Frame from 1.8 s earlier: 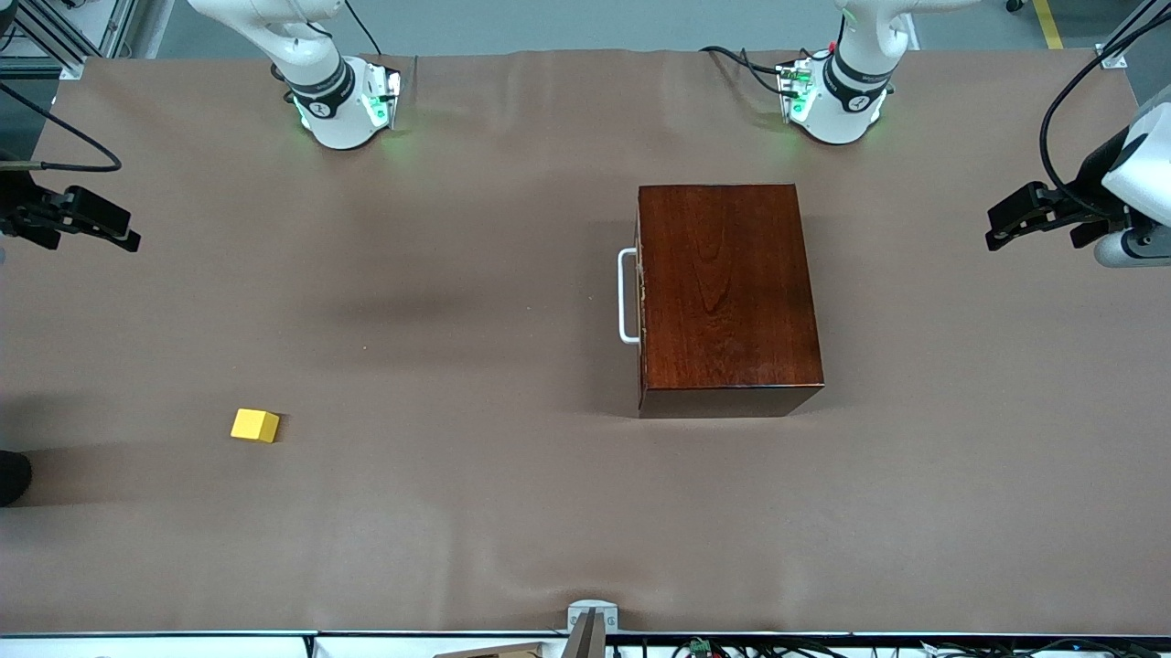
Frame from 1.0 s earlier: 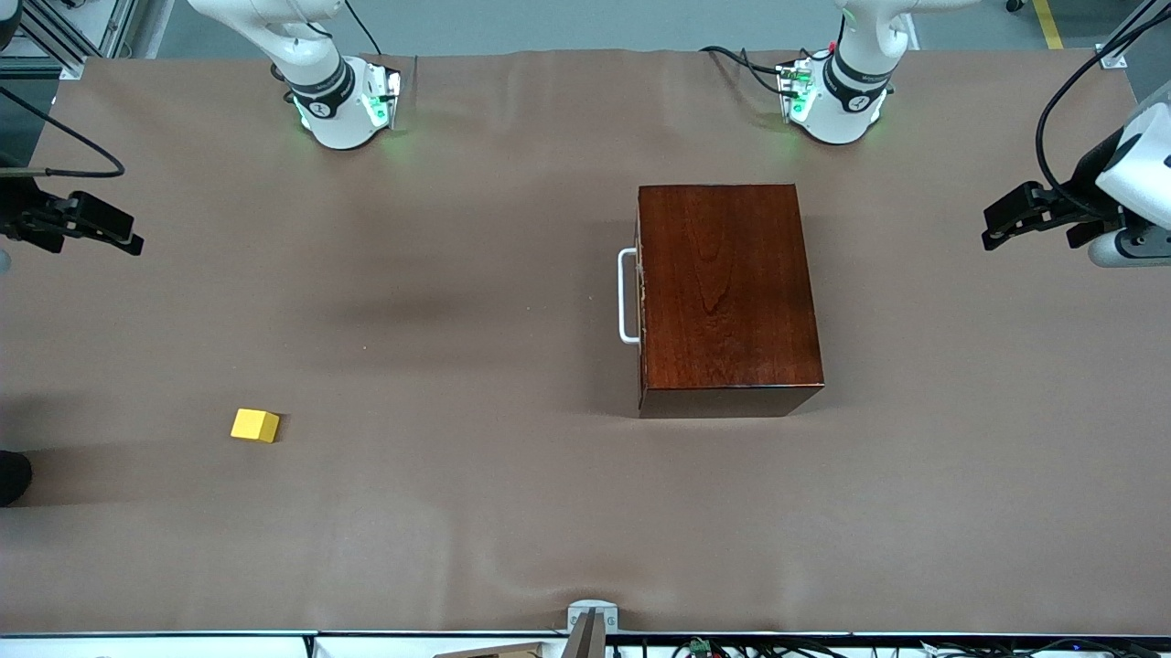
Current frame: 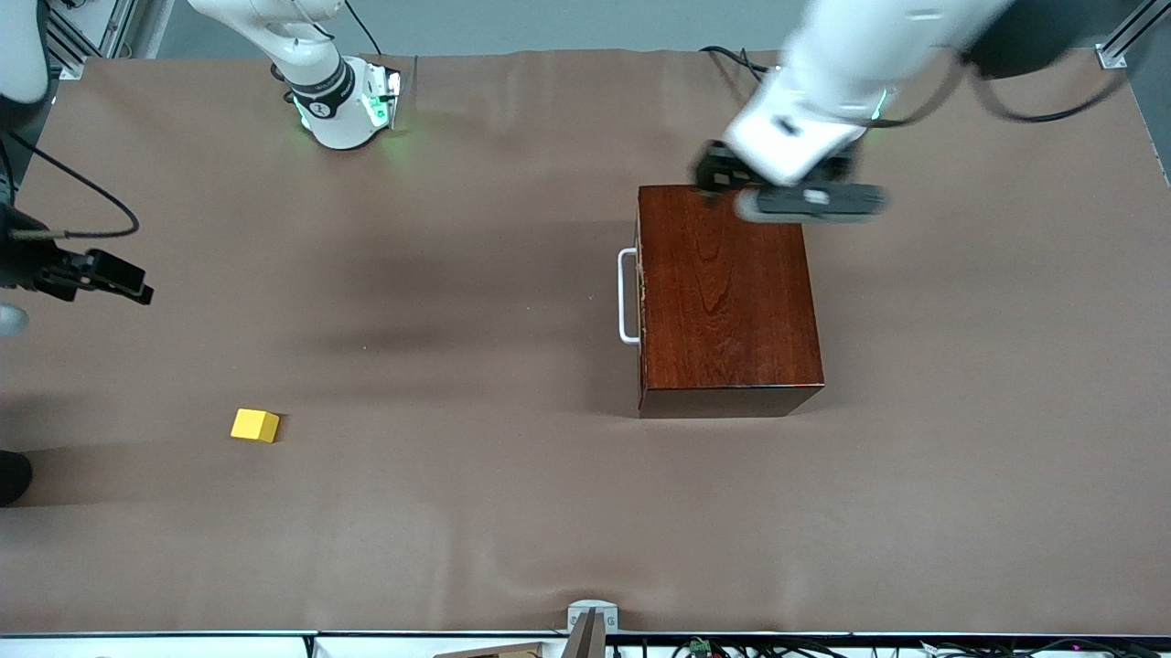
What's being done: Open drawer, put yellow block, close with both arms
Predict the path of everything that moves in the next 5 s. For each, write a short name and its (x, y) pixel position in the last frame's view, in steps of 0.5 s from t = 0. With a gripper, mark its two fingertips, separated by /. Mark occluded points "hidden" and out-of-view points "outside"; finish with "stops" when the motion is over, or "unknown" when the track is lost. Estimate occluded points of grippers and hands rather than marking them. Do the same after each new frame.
wooden drawer with white handle: (715, 298) (715, 298) (715, 298) (715, 298) (715, 298) (715, 298) (715, 298) (706, 298) (690, 298) (676, 298) (664, 298)
robot's left gripper: (708, 203)/(780, 203) (574, 194)/(637, 198) (560, 250)/(616, 250) (567, 288)/(619, 289) (574, 295)/(625, 296) (578, 299)/(628, 299) (572, 303)/(622, 300) (564, 305)/(614, 300) (540, 303)/(591, 299) (524, 298)/(575, 296) (518, 296)/(570, 295)
robot's right gripper: (77, 294)/(147, 297) (91, 313)/(159, 316) (103, 331)/(169, 335) (124, 349)/(188, 352) (153, 360)/(213, 362) (157, 384)/(215, 388) (163, 401)/(218, 406) (177, 413)/(229, 419) (214, 430)/(262, 436) (229, 423)/(273, 427) (242, 422)/(269, 424)

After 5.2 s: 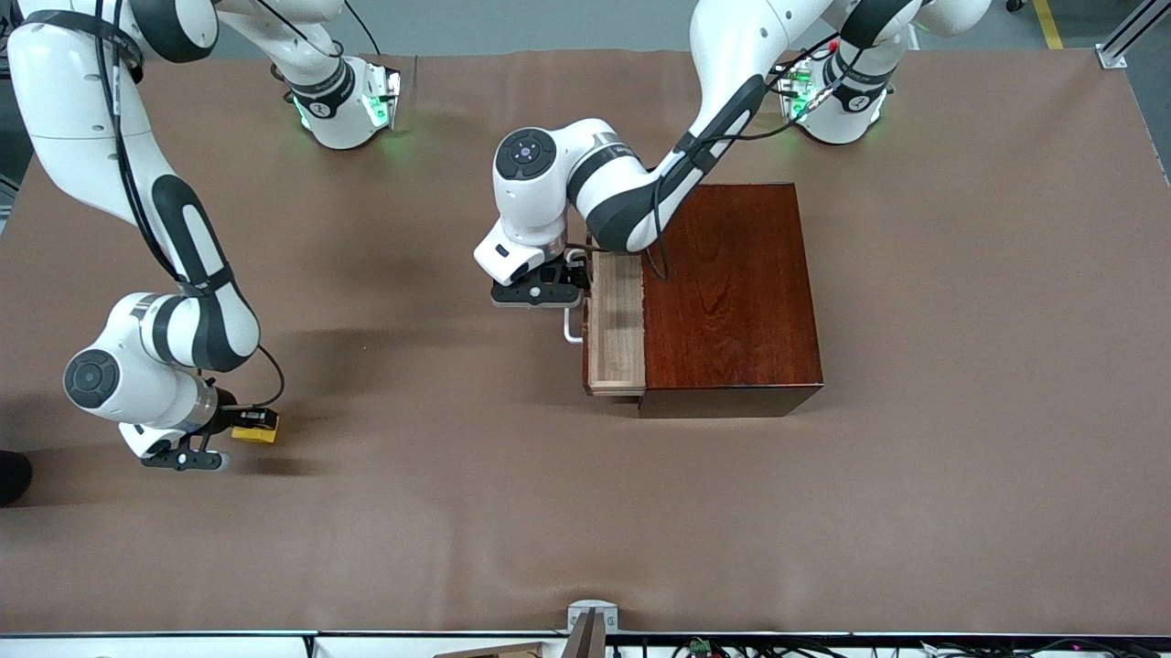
yellow block: (256, 426) (241, 437) (203, 446) (190, 441) (177, 436) (165, 431) (155, 428) stops
wooden drawer with white handle: (662, 298) (648, 298) (633, 298) (631, 298) (629, 298) (627, 298) (626, 298) (623, 298) stops
robot's left gripper: (517, 294)/(568, 295) (503, 290)/(554, 293) (489, 286)/(540, 291) (481, 284)/(533, 289) stops
robot's right gripper: (242, 423)/(269, 424) (227, 436)/(256, 433) (184, 448)/(216, 437) (149, 451)/(180, 432) (142, 444)/(169, 417) (141, 438)/(164, 406) stops

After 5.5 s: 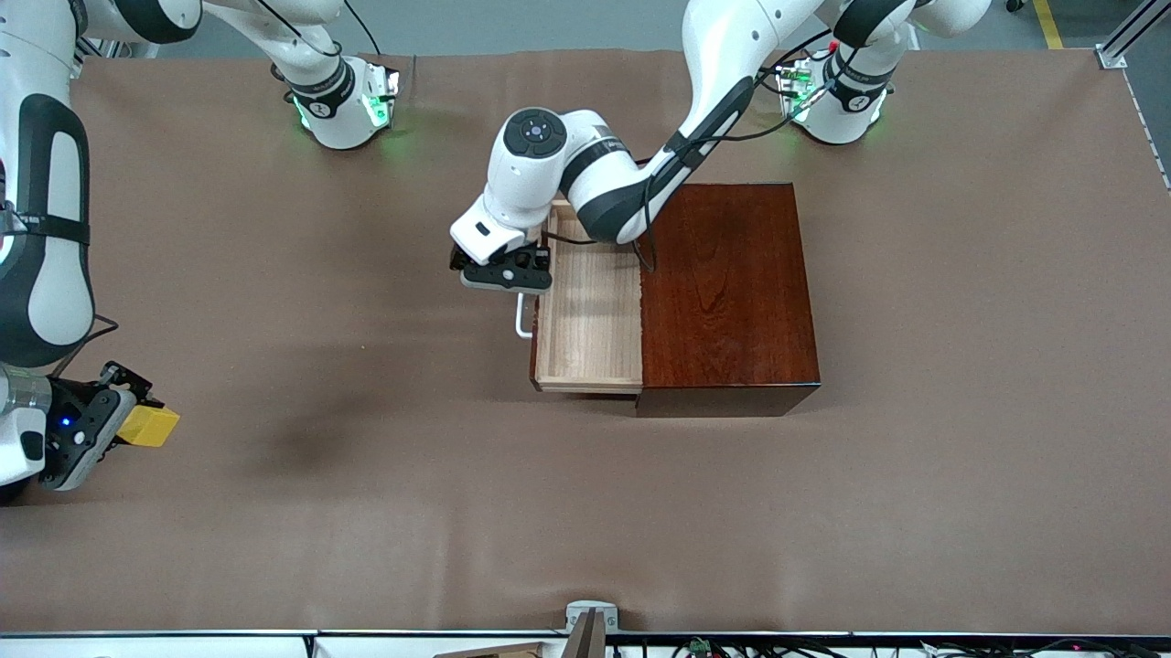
yellow block: (148, 426) (153, 427) (165, 429) (187, 431) (258, 427) (366, 379) (501, 335) (559, 307) (586, 304) (596, 299) (594, 298)
robot's left gripper: (462, 276)/(514, 282) (421, 235)/(474, 246) (459, 241)/(519, 245) (647, 192)/(717, 205) (838, 216)/(917, 225) (944, 245)/(1021, 240) (959, 253)/(1037, 252) stops
robot's right gripper: (134, 437)/(156, 405) (137, 438)/(159, 405) (155, 440)/(175, 407) (168, 443)/(188, 409) (236, 446)/(251, 410) (360, 408)/(364, 371) (488, 345)/(487, 309) (549, 318)/(546, 283) (578, 320)/(572, 289) (589, 317)/(585, 288) (588, 325)/(585, 281)

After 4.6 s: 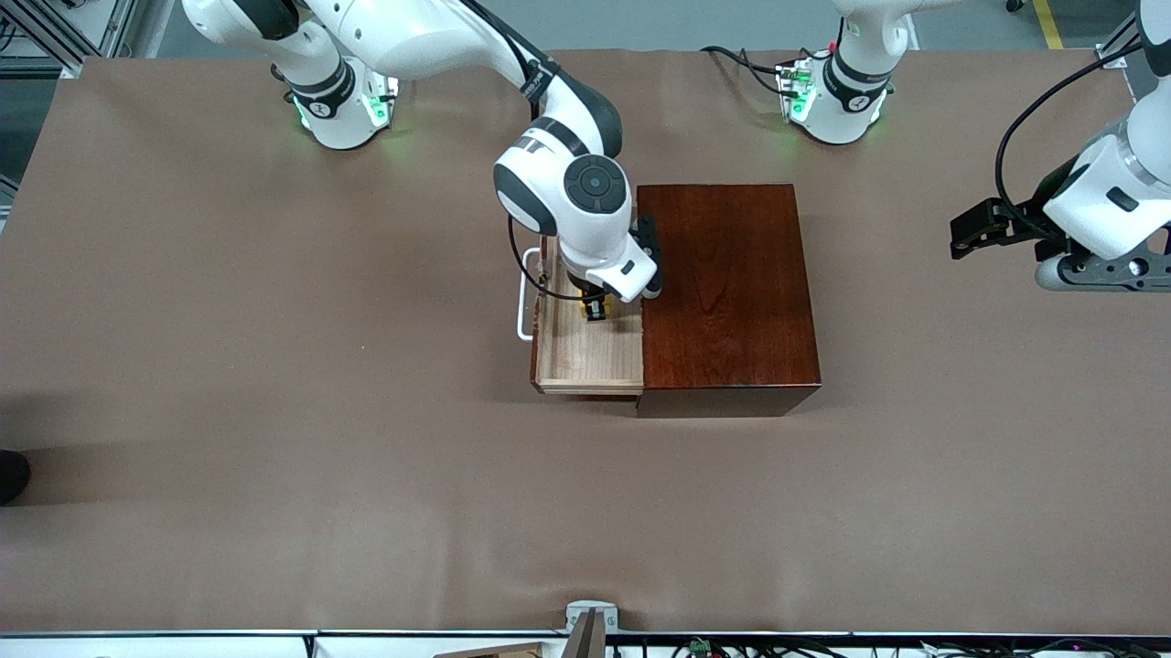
yellow block: (597, 298) (593, 298) (593, 298) (593, 298) (593, 298) (593, 298) (593, 298) (593, 298) (593, 298) (598, 298) (622, 298)
wooden drawer with white handle: (615, 298) (615, 298) (615, 298) (615, 298) (615, 298) (615, 298) (615, 298) (615, 298) (615, 298) (620, 298) (653, 298)
robot's left gripper: (956, 253)/(1035, 254) (956, 253)/(1034, 254) (952, 252)/(1030, 254) (909, 245)/(986, 252) (718, 195)/(782, 227) (566, 170)/(588, 227) (483, 220)/(486, 274) (500, 253)/(498, 303) (518, 262)/(513, 311) (532, 259)/(527, 308) (572, 262)/(569, 312)
robot's right gripper: (591, 313)/(589, 284) (587, 326)/(584, 277) (552, 322)/(562, 270) (402, 391)/(440, 339) (234, 436)/(293, 396) (102, 422)/(173, 392) (18, 344)/(96, 324) (20, 306)/(96, 295) (54, 283)/(122, 277) (82, 263)/(150, 259) (81, 241)/(150, 237)

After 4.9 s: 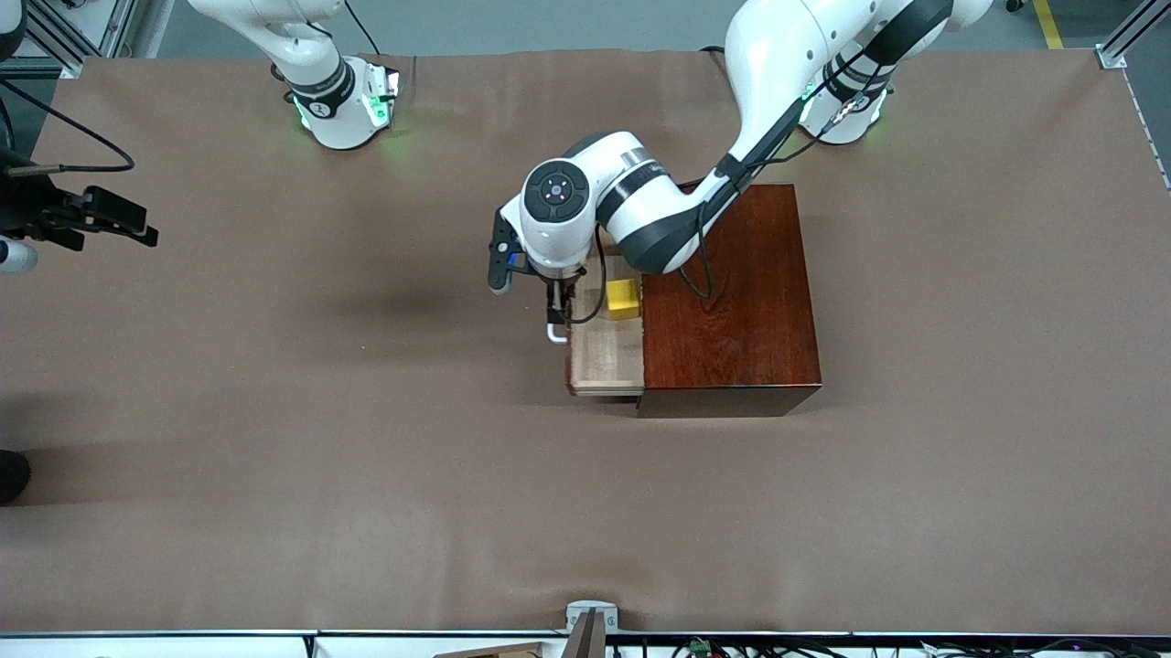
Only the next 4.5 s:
wooden drawer with white handle: (646, 298) (686, 298) (705, 298) stops
robot's left gripper: (561, 261)/(558, 311) (601, 265)/(598, 316) (625, 271)/(626, 322) (634, 271)/(635, 322) (608, 279)/(627, 328) (696, 260)/(749, 305) (904, 286)/(984, 317) (965, 262)/(1052, 279) (1010, 275)/(1092, 275) (1007, 267)/(1087, 266)
robot's right gripper: (85, 243)/(153, 239) (77, 239)/(147, 236) (72, 237)/(143, 233) (57, 243)/(131, 241) (65, 249)/(138, 251) stops

